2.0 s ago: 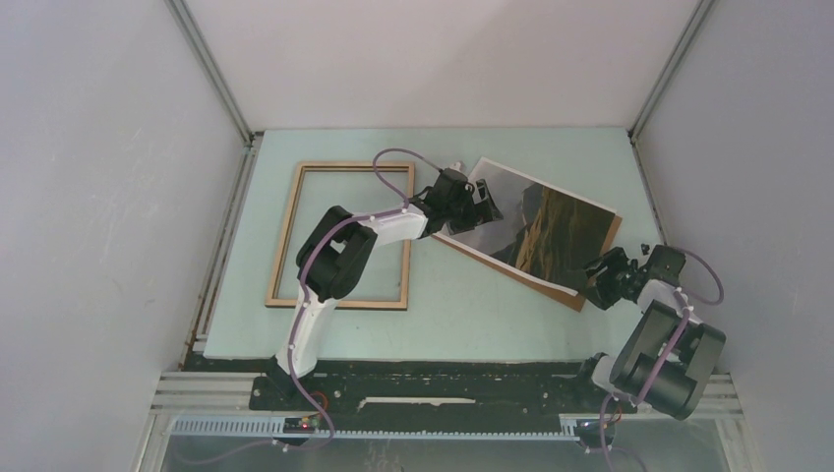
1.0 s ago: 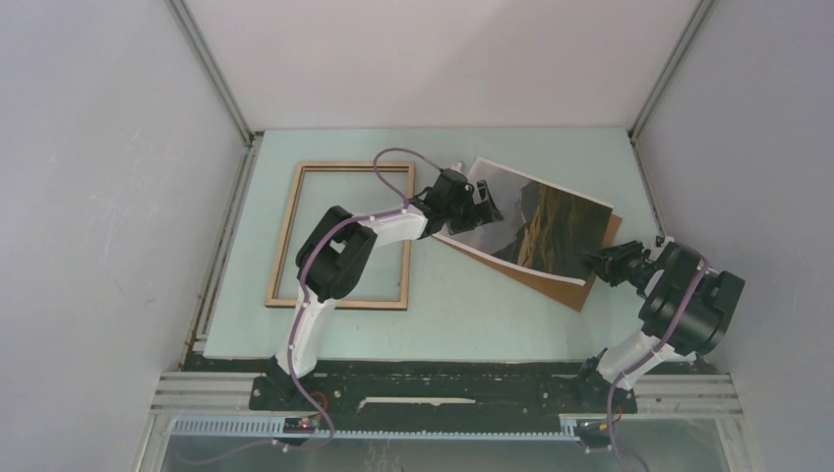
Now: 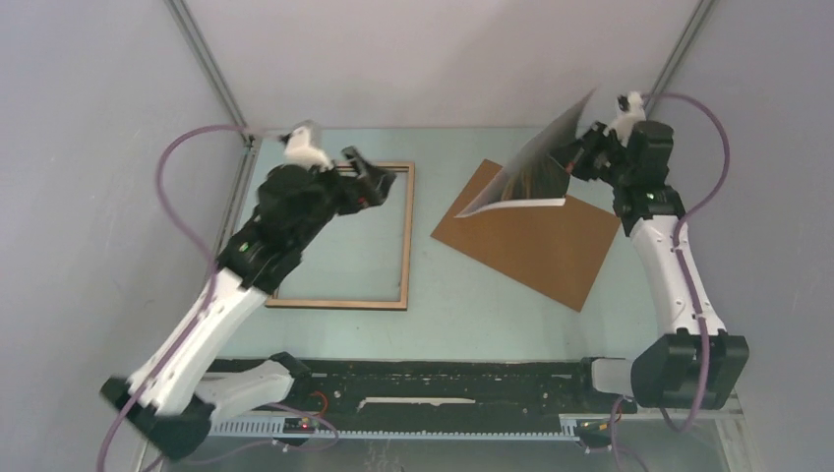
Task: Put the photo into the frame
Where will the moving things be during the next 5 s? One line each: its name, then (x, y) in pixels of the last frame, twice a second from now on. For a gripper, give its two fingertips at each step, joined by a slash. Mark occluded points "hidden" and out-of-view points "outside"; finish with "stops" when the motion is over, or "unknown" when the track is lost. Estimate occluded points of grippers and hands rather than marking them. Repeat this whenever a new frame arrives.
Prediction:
landscape photo: (534, 164) (412, 166) (354, 234) (351, 229) (344, 226) stops
robot's left gripper: (359, 180)/(394, 172) (216, 241)/(244, 225) (200, 258)/(228, 241) (213, 258)/(244, 241) stops
robot's right gripper: (549, 153)/(549, 153) (384, 159)/(384, 159) (347, 266)/(347, 266) (357, 271)/(357, 271) (349, 265)/(349, 265) (351, 265)/(351, 265) (347, 258)/(347, 258) (349, 268)/(346, 245) (359, 272)/(363, 245) (357, 269)/(358, 264) (360, 274)/(360, 274)

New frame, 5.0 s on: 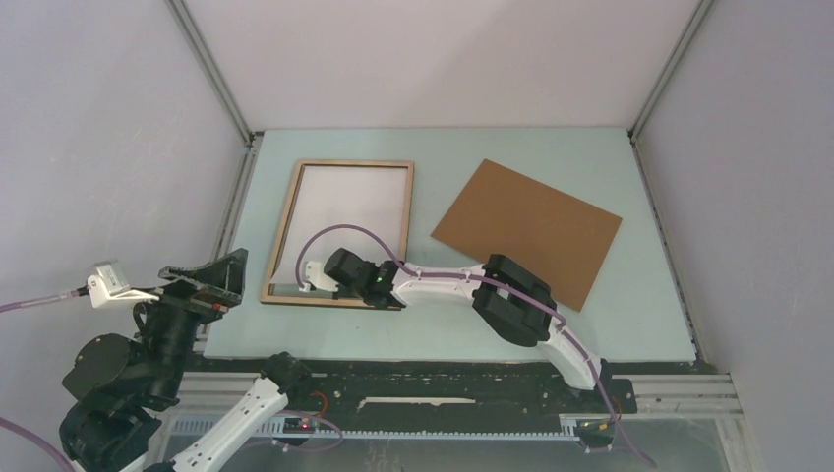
robot's left gripper: (215, 262)/(244, 246) (212, 262)/(241, 246) (212, 262)/(241, 246) (216, 262)/(244, 247) (238, 257)/(269, 243) (345, 245)/(382, 243) (421, 224)/(456, 229) (440, 206)/(472, 213) (431, 214)/(463, 216) (442, 221)/(472, 217) (449, 221)/(477, 216)
robot's right gripper: (360, 274)/(360, 274) (357, 271)/(357, 271) (350, 276)/(353, 248) (359, 294)/(365, 260) (380, 292)/(400, 262) (479, 264)/(511, 259) (575, 259)/(594, 286) (591, 267)/(607, 295) (583, 266)/(597, 292) (578, 263)/(592, 287) (574, 255)/(587, 278)

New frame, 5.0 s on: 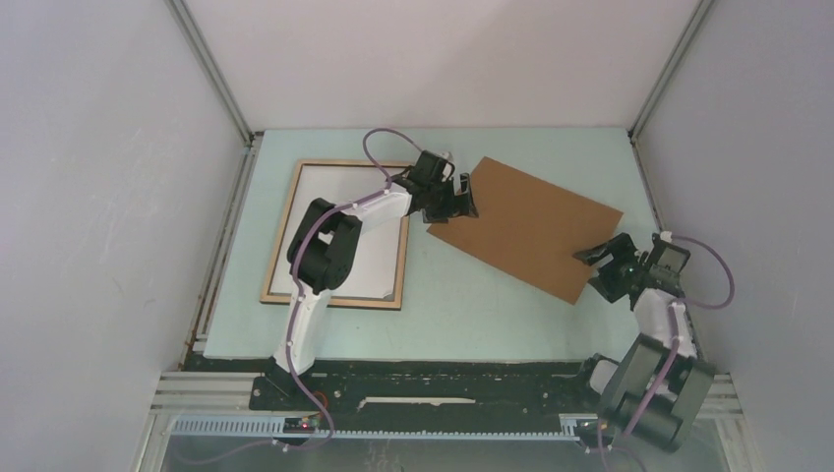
landscape photo: (343, 231) (343, 231) (343, 231) (343, 231) (343, 231) (343, 231) (347, 232) (374, 238) (382, 245) stops
wooden picture frame: (343, 232) (343, 232) (343, 232) (343, 232) (343, 232) (343, 232) (347, 233) (374, 240) (382, 246) stops
brown backing board: (526, 228) (524, 204) (521, 193) (531, 189) (527, 197) (529, 195) (535, 193) (549, 193) (545, 176) (435, 171) (374, 206)
robot's left gripper: (449, 221)/(477, 216) (448, 215)/(476, 209) (447, 209)/(475, 204) (454, 212)/(481, 206) (434, 224)/(464, 223) (399, 243)/(431, 239) (398, 259)/(430, 253) (438, 262)/(470, 261) (417, 215)/(453, 218) (270, 219)/(305, 211) (247, 233)/(283, 221)
robot's right gripper: (575, 254)/(587, 277) (578, 212)/(586, 232) (544, 202)/(549, 220) (554, 207)/(557, 215) (565, 226)/(565, 226) (569, 231)/(569, 231) (571, 231)/(571, 231) (591, 228)/(591, 228) (583, 209)/(583, 209) (495, 188)/(495, 188) (424, 205)/(424, 205)

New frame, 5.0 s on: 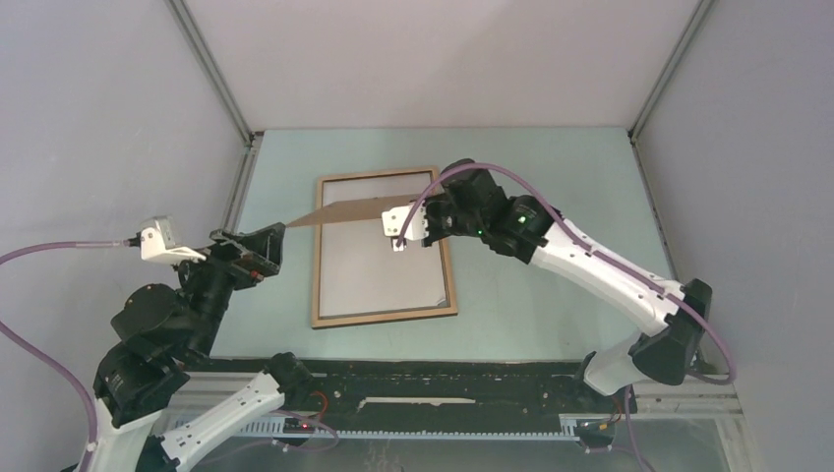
landscape photo: (382, 245) (379, 242) (374, 238) (367, 234) (365, 232) (365, 232) (365, 232) (365, 232) (383, 231) (402, 230) (424, 231)
wooden picture frame: (382, 246) (379, 242) (374, 240) (367, 236) (365, 233) (365, 233) (365, 233) (365, 233) (383, 232) (402, 230) (424, 231)
brown backing board: (370, 209) (369, 205) (364, 208) (360, 212) (364, 223) (365, 233) (366, 233) (367, 233) (385, 232) (403, 231) (426, 231)
robot's left gripper: (247, 233)/(282, 221) (243, 236)/(279, 224) (243, 236)/(279, 224) (243, 236)/(279, 224) (248, 236)/(283, 225) (299, 216)/(339, 204) (277, 238)/(297, 209) (301, 237)/(318, 212) (332, 223)/(345, 198) (342, 226)/(355, 202) (357, 244)/(369, 220)
robot's right gripper: (421, 206)/(421, 206) (413, 217)/(413, 217) (405, 218)/(405, 218) (400, 223)/(400, 223) (412, 266)/(407, 233) (420, 288)/(422, 254) (410, 284)/(424, 255) (420, 268)/(444, 265) (439, 272)/(463, 278) (446, 270)/(468, 274) (440, 279)/(465, 280)

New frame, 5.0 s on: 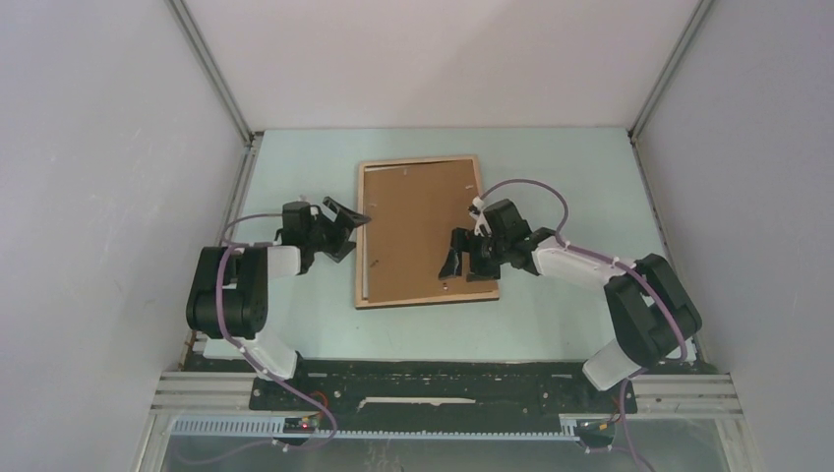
robot's left gripper: (356, 243)/(369, 219) (358, 245)/(371, 221) (358, 245)/(371, 220) (358, 245)/(371, 220) (358, 245)/(371, 220) (358, 244)/(371, 220) (359, 244)/(372, 219) (359, 244)/(372, 219) (359, 244)/(372, 219) (352, 252)/(377, 235) (331, 268)/(361, 251)
robot's right gripper: (440, 277)/(465, 279) (415, 300)/(441, 293) (413, 306)/(439, 297) (396, 291)/(422, 282) (429, 271)/(461, 265) (480, 259)/(510, 263) (476, 250)/(502, 255) (479, 251)/(494, 253) (492, 252)/(492, 252) (480, 268)/(504, 268) (494, 269)/(494, 269)

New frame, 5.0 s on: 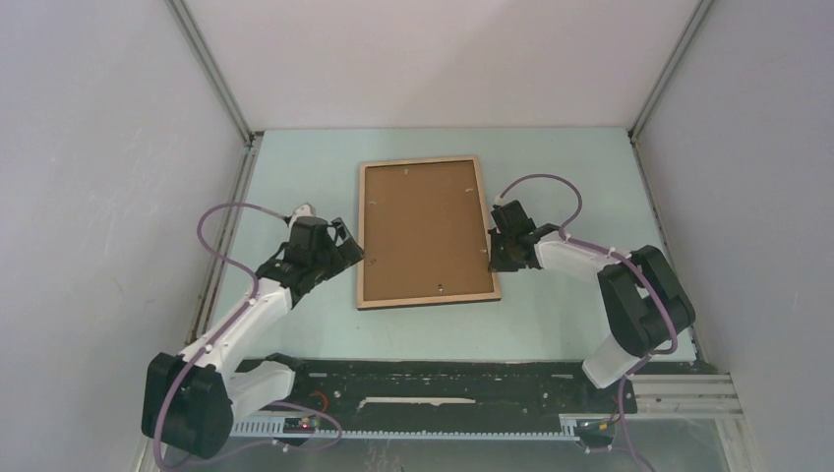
robot's left gripper: (331, 269)/(361, 252) (339, 275)/(371, 262) (362, 265)/(388, 260) (369, 258)/(380, 255) (367, 256)/(375, 251) (363, 269)/(368, 262) (346, 266)/(372, 249) (355, 278)/(368, 267) (361, 272)/(365, 269) (354, 267)/(372, 258) (347, 267)/(377, 257)

